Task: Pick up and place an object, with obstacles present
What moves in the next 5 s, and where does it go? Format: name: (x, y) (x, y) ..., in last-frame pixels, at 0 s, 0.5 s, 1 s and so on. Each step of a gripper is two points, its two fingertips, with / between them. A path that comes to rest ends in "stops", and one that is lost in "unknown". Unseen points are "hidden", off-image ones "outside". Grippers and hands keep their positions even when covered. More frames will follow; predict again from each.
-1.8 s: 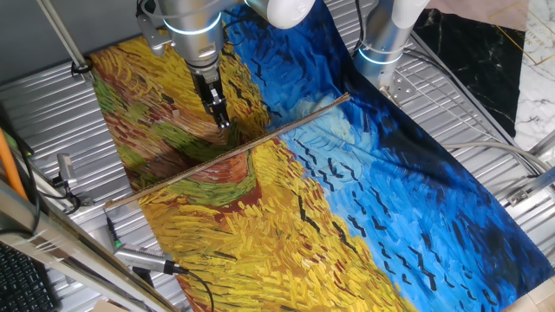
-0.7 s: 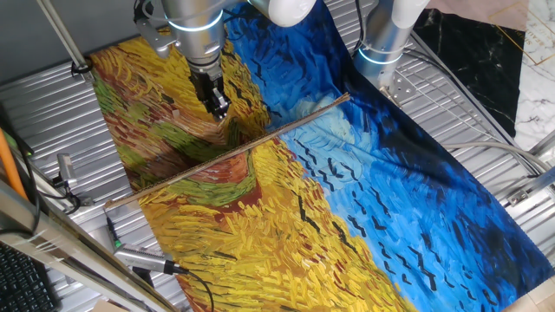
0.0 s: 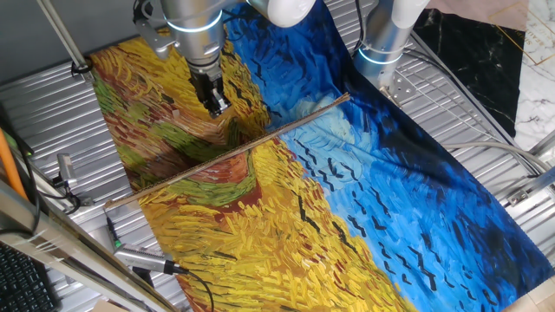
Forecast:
gripper: (214, 115)/(214, 115) (214, 114)/(214, 114) (206, 105)/(206, 105) (189, 101)/(189, 101) (184, 98)/(184, 98) (184, 98)/(184, 98) (185, 97)/(185, 97) (185, 97)/(185, 97) (184, 95)/(182, 95) (183, 93)/(171, 92) (173, 99)/(160, 99)

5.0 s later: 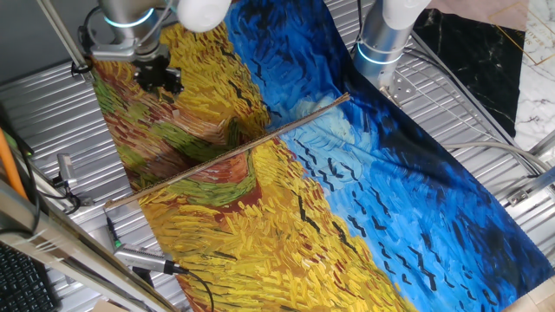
gripper: (174, 99)/(160, 99) (175, 99)/(161, 99) (175, 98)/(161, 98) (175, 100)/(161, 100) (176, 106)/(162, 106) (178, 110)/(164, 110) stops

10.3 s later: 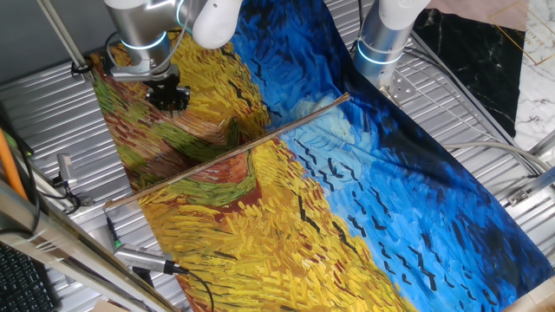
small wooden block: (175, 114) (175, 114) (176, 107) (173, 91) (174, 85) (175, 85) (177, 83) (180, 81) (193, 75) stops
gripper: (180, 116)/(173, 116) (179, 115)/(173, 115) (180, 107)/(175, 107) (178, 92)/(172, 92) (178, 87)/(172, 87) (178, 87)/(172, 87) (177, 87)/(171, 87) (183, 83)/(177, 82) (199, 74)/(193, 74) stops

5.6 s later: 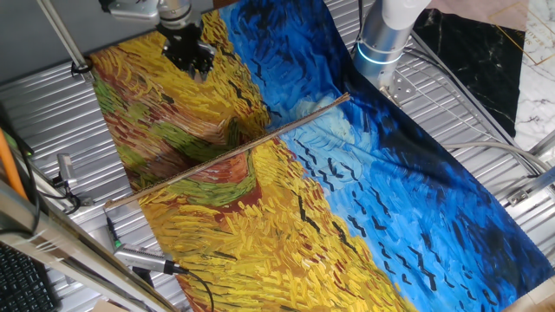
small wooden block: (198, 78) (213, 90) (221, 94) (220, 92) (224, 100) (235, 119) (244, 134) (260, 148) (260, 149) (258, 147) (269, 176)
gripper: (203, 78)/(196, 78) (219, 90)/(213, 89) (225, 95)/(219, 93) (225, 90)/(218, 90) (225, 90)/(218, 90) (232, 111)/(225, 110) (252, 136)/(245, 134) (265, 148)/(257, 146) (264, 146)/(256, 144) (265, 147)/(257, 146) (273, 177)/(265, 175)

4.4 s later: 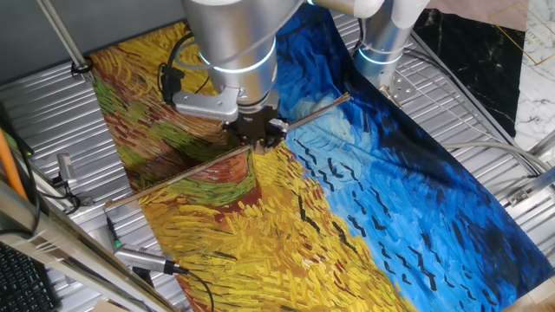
small wooden block: (258, 147) (267, 171) (278, 200) (288, 211) (286, 212) (288, 215) hidden hidden hidden hidden hidden
gripper: (264, 146)/(257, 145) (271, 169)/(264, 168) (282, 201)/(275, 198) (291, 209)/(283, 207) (290, 211)/(283, 209) (293, 212)/(285, 211) (303, 228)/(295, 227) (309, 235)/(302, 233) (310, 237)/(302, 236) (310, 237)/(302, 236) (311, 243)/(303, 242)

